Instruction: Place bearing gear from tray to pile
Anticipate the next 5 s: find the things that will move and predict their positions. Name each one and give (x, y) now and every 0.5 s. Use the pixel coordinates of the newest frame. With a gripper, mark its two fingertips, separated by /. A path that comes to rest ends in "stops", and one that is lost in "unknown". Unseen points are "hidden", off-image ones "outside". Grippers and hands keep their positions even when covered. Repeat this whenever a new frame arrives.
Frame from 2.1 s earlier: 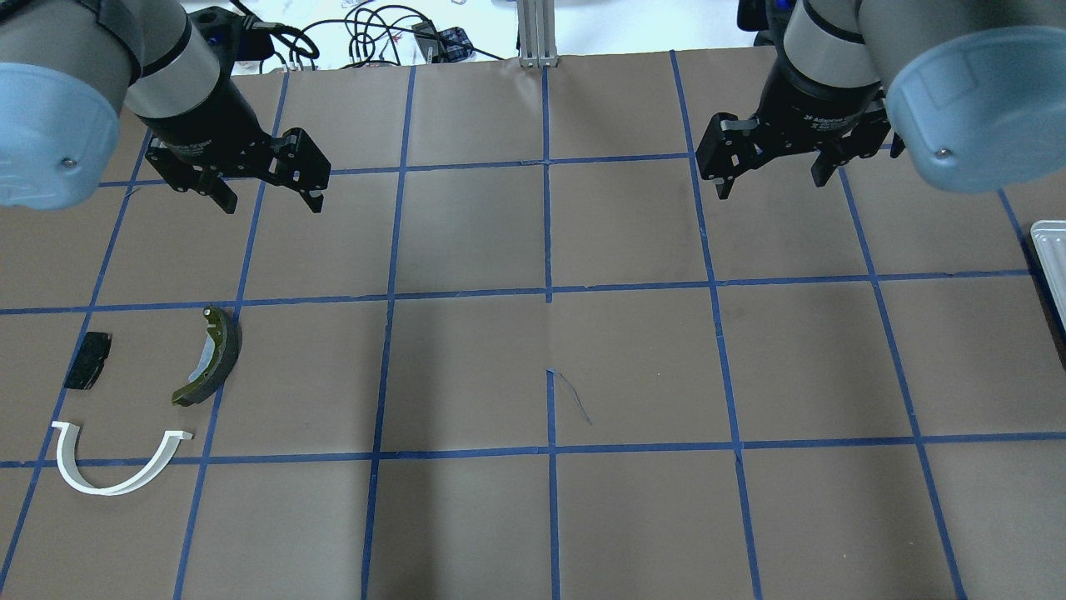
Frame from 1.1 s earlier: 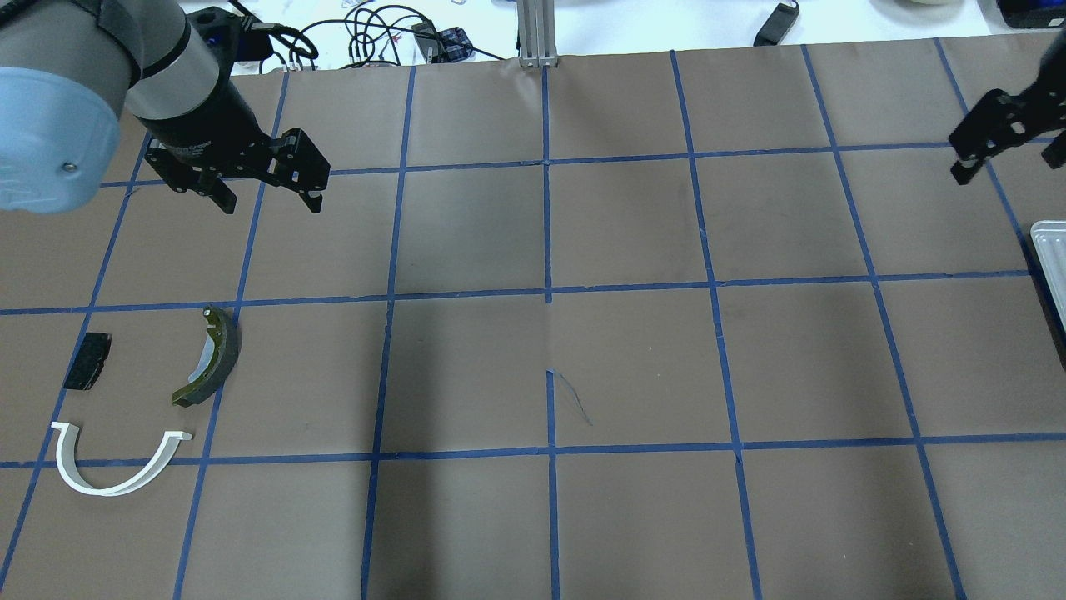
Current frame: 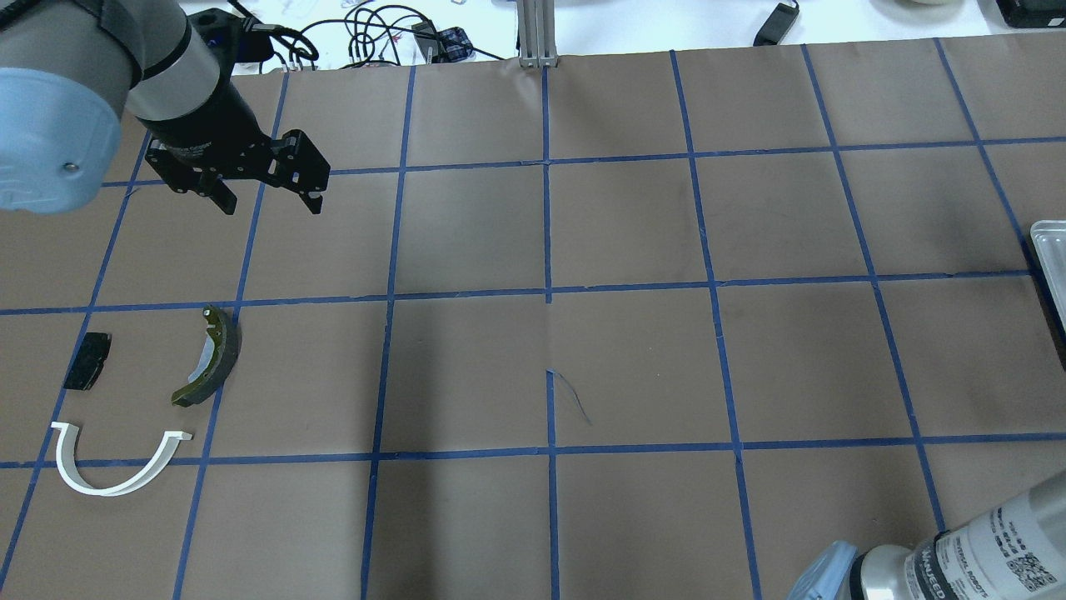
small black bearing gear: hidden hidden hidden hidden hidden hidden (763, 216) (609, 261) (562, 291) (523, 315) (523, 315)
robot's left gripper: (238, 208)/(316, 207) (238, 207)/(316, 206) (238, 208)/(316, 207) (238, 208)/(316, 207) (238, 208)/(316, 208) (238, 208)/(316, 207) (237, 208)/(315, 208) (237, 209)/(316, 208) (244, 213)/(321, 213) (256, 212)/(330, 212) (360, 218)/(429, 218)
robot's right gripper: outside outside outside outside outside (1025, 213)/(1042, 208) (768, 202)/(784, 199) (581, 276)/(597, 276) (529, 319)/(545, 320) (594, 254)/(647, 254) (807, 201)/(867, 178)

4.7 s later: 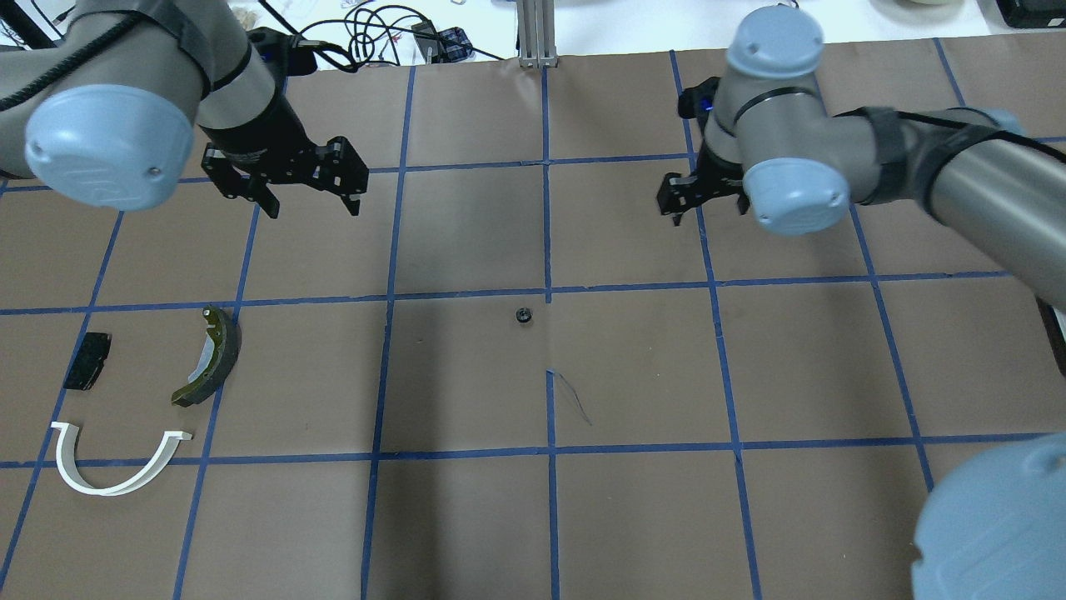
small black bearing gear: (523, 315) (523, 315) (523, 315) (523, 315) (523, 315) (523, 315) (488, 276) (357, 238) (183, 207) (133, 249) (118, 302)
robot's left gripper: (281, 212)/(354, 209) (403, 226)/(469, 227) (477, 261)/(537, 259) (500, 284)/(556, 285) (500, 302)/(551, 304) (515, 309)/(533, 310) (497, 282)/(511, 283) (364, 196)/(379, 197) (179, 201)/(194, 202) (126, 252)/(140, 252) (117, 303)/(130, 303)
robot's right gripper: (671, 222)/(732, 214) (887, 207)/(943, 178) outside outside outside outside outside stops

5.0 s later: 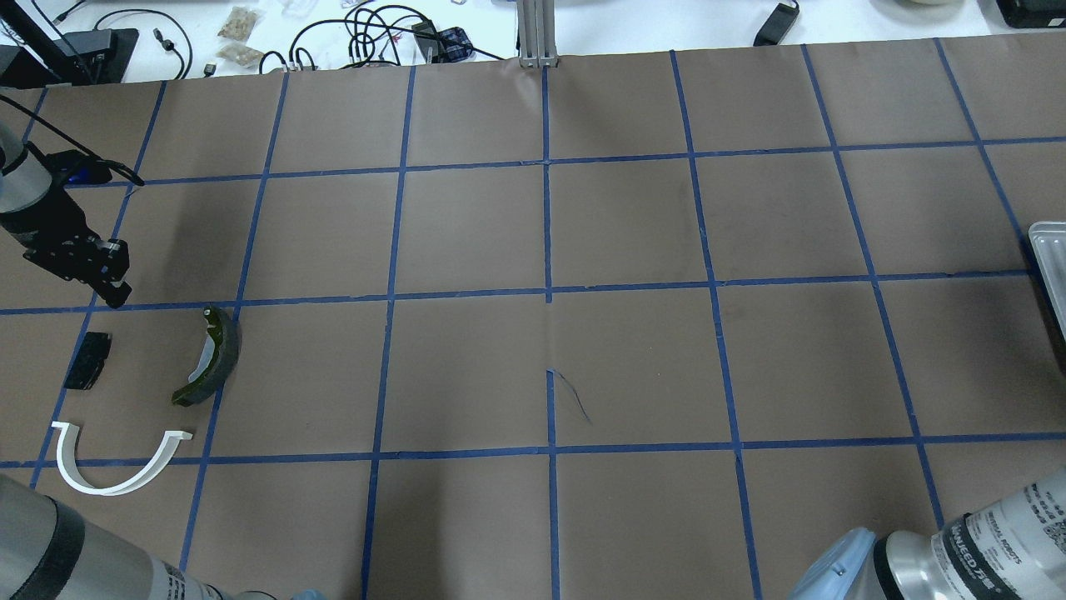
small black bearing gear: (117, 300) (136, 319) (156, 338) (162, 345) (166, 352) stops
small black bearing gear: hidden hidden hidden hidden hidden hidden (932, 217) (788, 225) (625, 266) (510, 334) (500, 330)
robot's left gripper: (115, 299)/(128, 299) (151, 327)/(163, 326) (157, 336)/(169, 336) (158, 339)/(170, 339) (150, 341)/(174, 339) (114, 319)/(167, 316) (88, 277)/(147, 271) (97, 233)/(164, 224) (112, 224)/(180, 214) (118, 221)/(186, 212) (138, 213)/(206, 205)
robot's right gripper: outside outside outside outside outside outside (940, 212)/(949, 204) (790, 210)/(803, 204) (629, 263)/(645, 261) (512, 335)/(527, 335) (498, 306)/(529, 311)

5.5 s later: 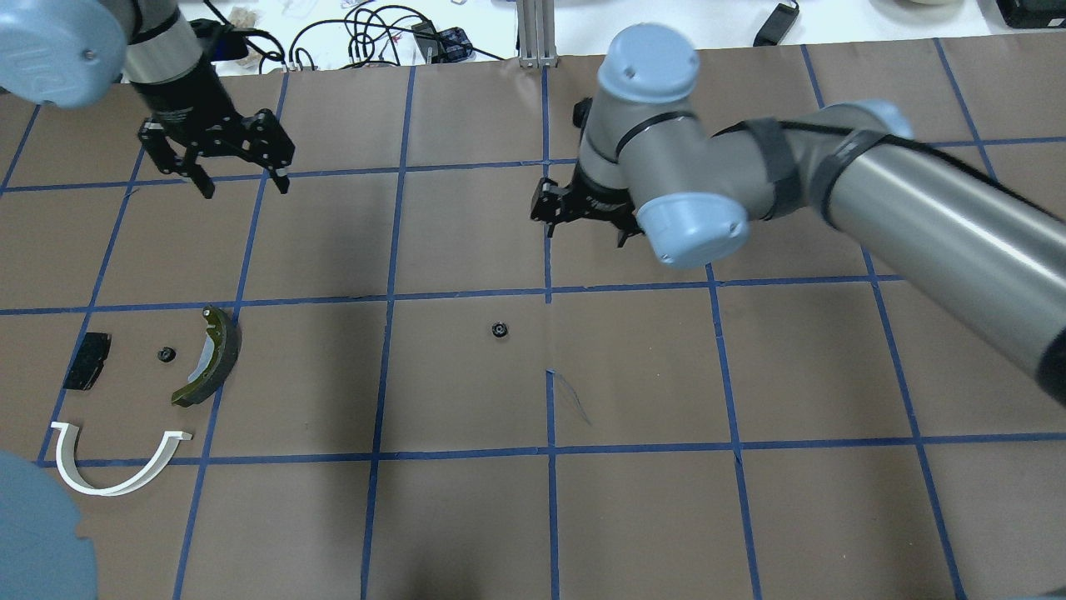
small black bearing gear: (500, 330) (500, 330) (500, 330) (500, 330) (500, 330) (499, 329) (478, 292) (347, 235) (178, 245) (165, 284) (151, 322)
robot's left gripper: (264, 192)/(332, 187) (411, 226)/(475, 222) (462, 287)/(521, 286) (470, 313)/(523, 312) (478, 322)/(516, 322) (486, 328)/(509, 328) (476, 296)/(491, 295) (342, 232)/(358, 232) (180, 243)/(196, 244) (116, 294)/(130, 295) (134, 332)/(148, 332)
robot's right gripper: (599, 208)/(665, 215) (744, 184)/(828, 185) (749, 186)/(843, 187) (725, 195)/(817, 199) (728, 199)/(819, 196) stops

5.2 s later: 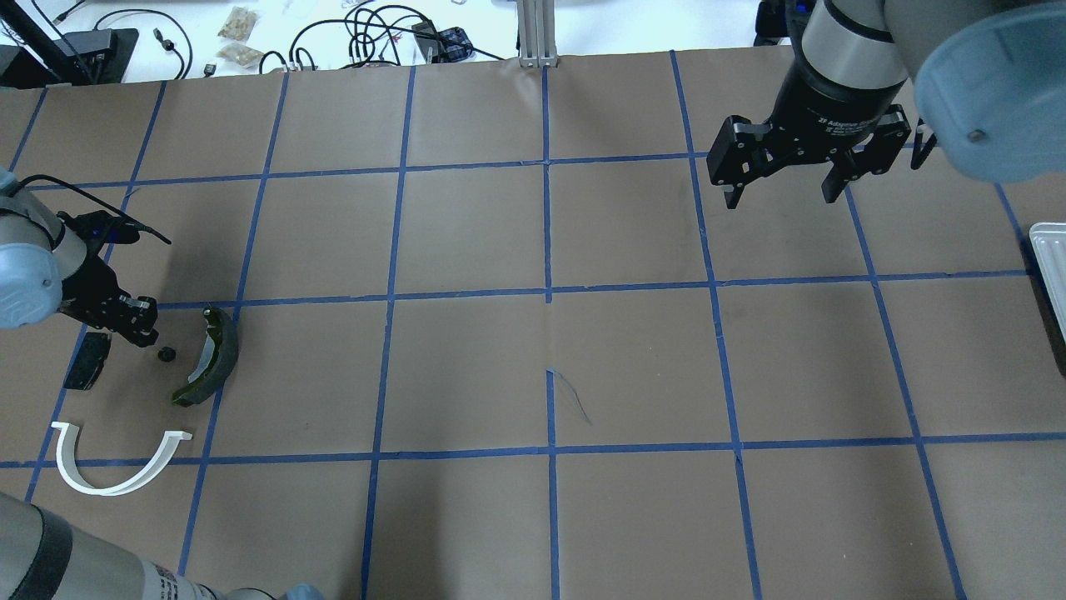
small black bearing gear: (145, 340) (146, 351) (144, 354) (144, 358) stops
robot's left gripper: (143, 342)/(156, 343) (144, 350)/(157, 350) (138, 351)/(152, 352) (130, 358)/(157, 358) (115, 338)/(159, 340) (105, 274)/(169, 272) (157, 213)/(227, 209) (229, 185)/(304, 181) (258, 190)/(336, 192) (256, 216)/(335, 216) (250, 218)/(330, 218)

